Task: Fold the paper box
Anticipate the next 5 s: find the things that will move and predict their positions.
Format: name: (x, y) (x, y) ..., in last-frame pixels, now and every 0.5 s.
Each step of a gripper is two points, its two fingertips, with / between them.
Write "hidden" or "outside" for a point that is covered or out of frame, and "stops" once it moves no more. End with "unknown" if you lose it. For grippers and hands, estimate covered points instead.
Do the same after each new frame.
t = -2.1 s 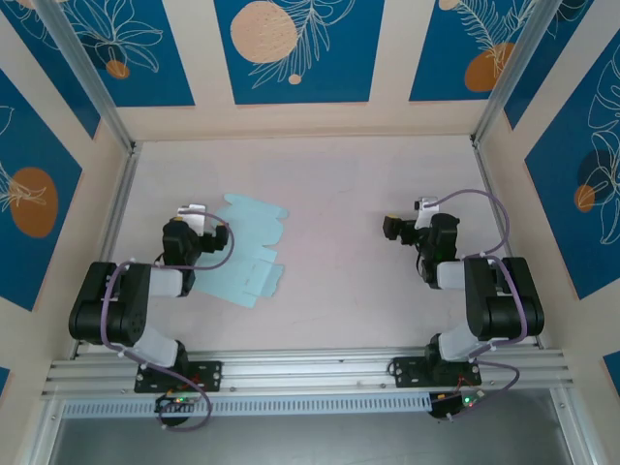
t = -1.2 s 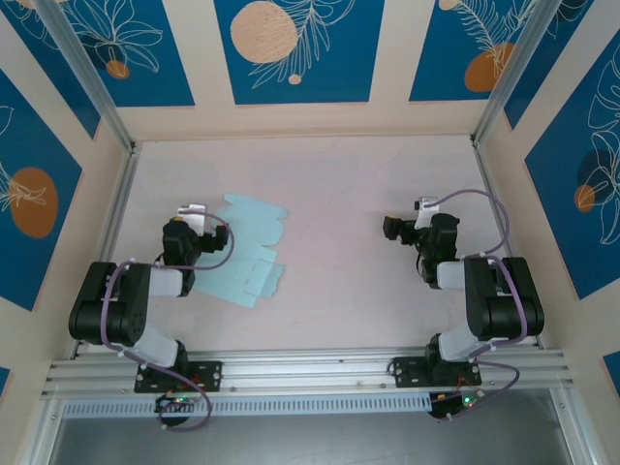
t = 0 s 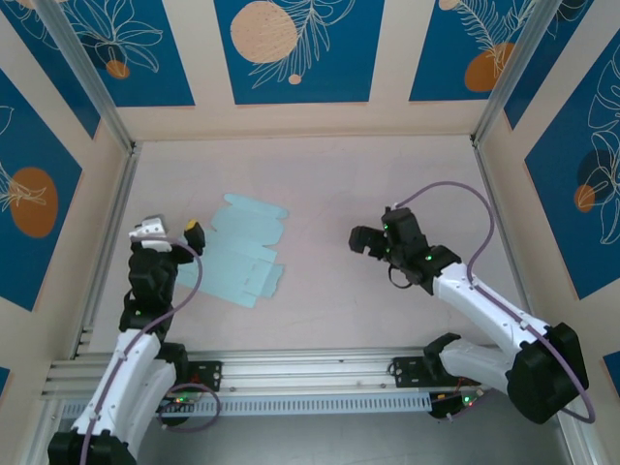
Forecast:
light blue paper box: (235, 254) (235, 254) (235, 254) (232, 252) (266, 240) (290, 230) (292, 229) (291, 228) (287, 227) (289, 226) (288, 232)
robot's left gripper: (154, 229)/(191, 221) (162, 244)/(195, 232) (165, 244)/(198, 232) (168, 245)/(201, 234) (179, 239)/(211, 229) (215, 250)/(236, 236) (243, 274)/(258, 254) (257, 274)/(270, 253) (260, 259)/(268, 247) (264, 241)/(265, 240) (259, 226)/(261, 226)
robot's right gripper: (358, 235)/(391, 242) (298, 276)/(328, 280) (261, 277)/(284, 281) (263, 274)/(271, 276) (302, 261)/(303, 261) (322, 244)/(323, 245) (322, 242)/(323, 242) (312, 249)/(313, 249) (309, 254)/(310, 255) (308, 256)/(319, 266) (327, 240)/(353, 251)

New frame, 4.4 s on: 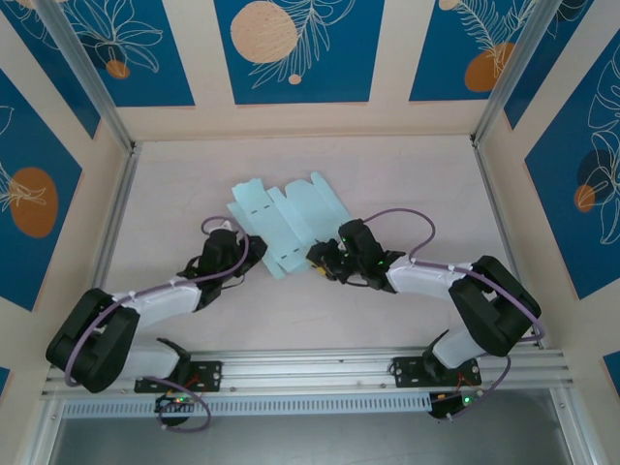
light blue paper box: (290, 225) (288, 231) (286, 237) (287, 242) (297, 243) (302, 243) (301, 245) (301, 245) stops
robot's left gripper: (264, 244)/(265, 243) (262, 228)/(263, 228) (248, 214)/(249, 216) (275, 208)/(276, 210) (294, 211)/(294, 213) (297, 208)/(297, 210) (296, 208)/(297, 210) (297, 211)/(298, 228) (275, 189)/(289, 213) (290, 202)/(299, 225) (292, 212)/(298, 230)
robot's right gripper: (308, 256)/(314, 263) (323, 246)/(346, 259) (349, 232)/(375, 245) (357, 223)/(381, 235) (357, 202)/(368, 213) (334, 208)/(344, 220) (327, 204)/(334, 214) (328, 207)/(329, 209) stops

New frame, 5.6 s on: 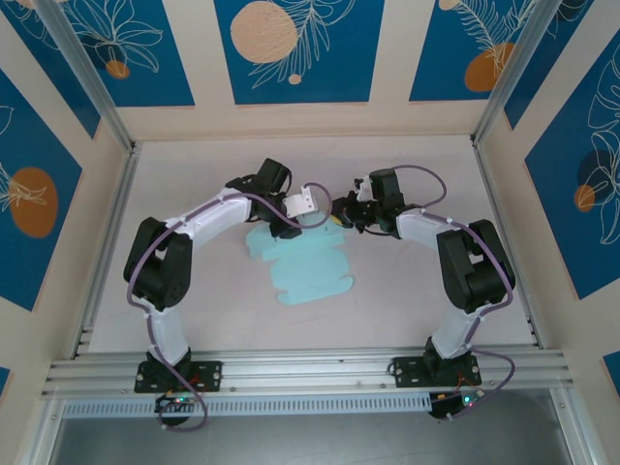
light blue paper box: (303, 254) (309, 268) (314, 243) (317, 226) (317, 226) stops
robot's left gripper: (296, 220)/(299, 231) (297, 227)/(298, 229) (300, 203)/(300, 204) (308, 198)/(308, 199) stops
robot's right gripper: (325, 212)/(327, 214) (329, 215)/(334, 220) (346, 194)/(358, 202) (338, 171)/(356, 179) (329, 188)/(346, 197) (328, 198)/(341, 207) (328, 197)/(338, 204) (355, 196)/(366, 205) (358, 220)/(366, 227) (351, 215)/(360, 221) (348, 213)/(356, 219)

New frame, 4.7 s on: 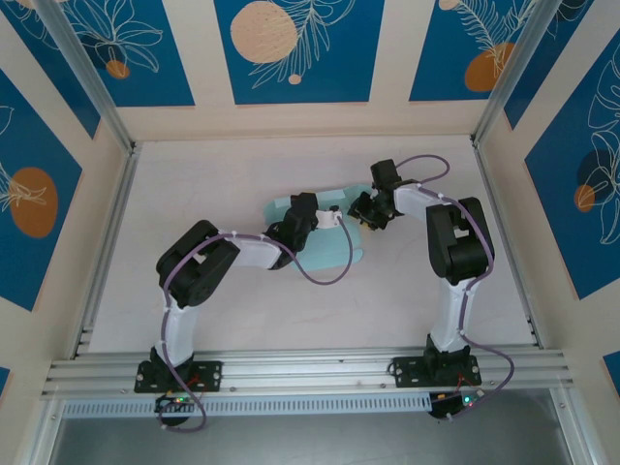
robot's right gripper: (352, 216)/(361, 222) (348, 212)/(355, 218) (344, 207)/(349, 212) (355, 213)/(361, 217) (364, 225)/(375, 231) (361, 210)/(372, 216) (358, 213)/(369, 220) (353, 214)/(360, 219) (340, 212)/(345, 215) (335, 218)/(339, 221) (329, 219)/(336, 223)

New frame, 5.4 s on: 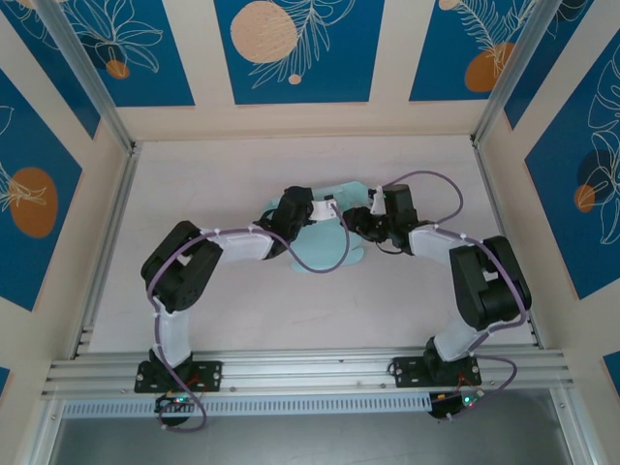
light blue paper box: (321, 221) (318, 223) (318, 223) (317, 224) (314, 224) (313, 224) (312, 225) (309, 226) (308, 227) (309, 228) (312, 230)
robot's right gripper: (341, 220)/(350, 225) (377, 204)/(386, 210) (377, 178)/(383, 185) (357, 186)/(361, 192) (354, 202)/(358, 208) (344, 201)/(349, 206) (343, 211)/(350, 215) (339, 212)/(347, 216) (331, 214)/(340, 216) (329, 214)/(340, 215) (328, 209)/(338, 209)

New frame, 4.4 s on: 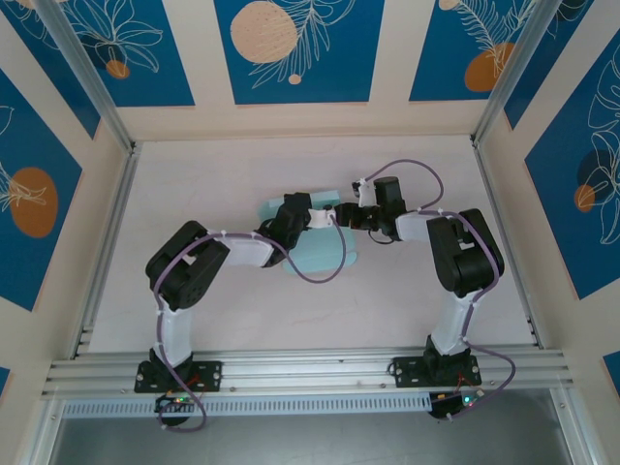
light blue paper box: (308, 228) (312, 230) (309, 227) (300, 222) (298, 222) (298, 219) (297, 218) (291, 213) stops
robot's left gripper: (307, 197)/(307, 197) (307, 197)/(307, 198) (311, 200)/(311, 214) (287, 161)/(312, 190) (278, 158)/(304, 178) (284, 171)/(303, 188) (285, 173)/(303, 189) (282, 156)/(301, 170) (278, 152)/(296, 163) (208, 164)/(234, 167) (238, 186)/(257, 184)
robot's right gripper: (329, 215)/(340, 216) (327, 209)/(338, 209) (326, 210)/(334, 209) (327, 211)/(336, 209) (324, 212)/(332, 210) (324, 212)/(333, 210) (325, 212)/(331, 211) (324, 210)/(330, 208) (323, 206)/(330, 205) (327, 179)/(337, 178) (330, 183)/(343, 183)

